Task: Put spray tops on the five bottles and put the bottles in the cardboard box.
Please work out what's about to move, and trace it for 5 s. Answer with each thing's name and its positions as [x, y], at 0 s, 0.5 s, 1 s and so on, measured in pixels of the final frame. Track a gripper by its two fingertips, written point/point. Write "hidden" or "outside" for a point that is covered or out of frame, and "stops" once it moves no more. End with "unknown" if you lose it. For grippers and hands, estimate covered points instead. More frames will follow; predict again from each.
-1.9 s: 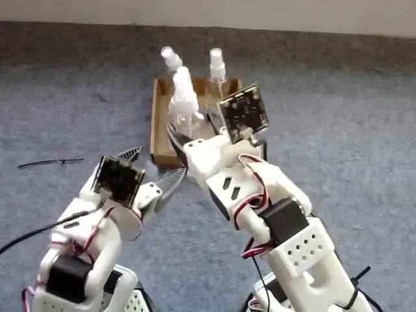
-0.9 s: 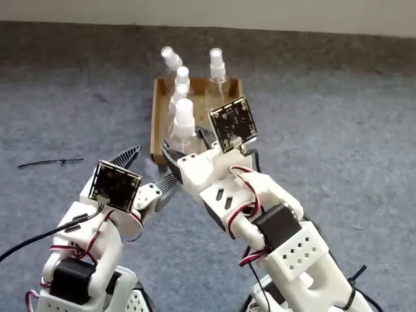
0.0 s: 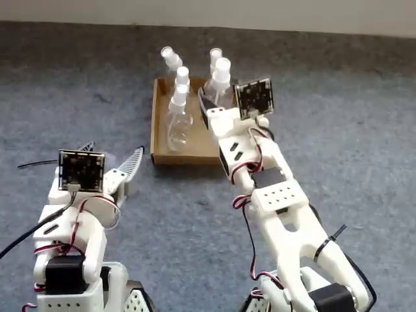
clear spray bottle with white top: [219, 102] [220, 116] [219, 123] [222, 122] [221, 123] [220, 125] stops
left gripper: [94, 142]/[143, 147] [44, 150]/[98, 142] [46, 148]/[98, 143] [47, 148]/[99, 142] [47, 148]/[99, 142] [48, 148]/[100, 142] [48, 148]/[100, 142] [51, 148]/[102, 142] [56, 149]/[107, 144] [63, 160]/[108, 158] [75, 186]/[105, 185]
right gripper: [200, 88]/[233, 83] [203, 106]/[234, 99] [203, 117]/[234, 111] [208, 115]/[236, 111] [207, 118]/[235, 113] [206, 118]/[234, 112] [204, 101]/[234, 96] [209, 86]/[241, 80] [221, 117]/[246, 113] [234, 167]/[244, 165] [250, 188]/[258, 187]

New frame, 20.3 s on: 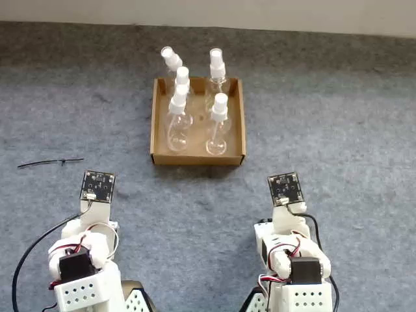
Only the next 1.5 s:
left gripper: [95, 226]/[101, 228] [95, 226]/[101, 228] [108, 225]/[114, 227] [109, 225]/[116, 227]

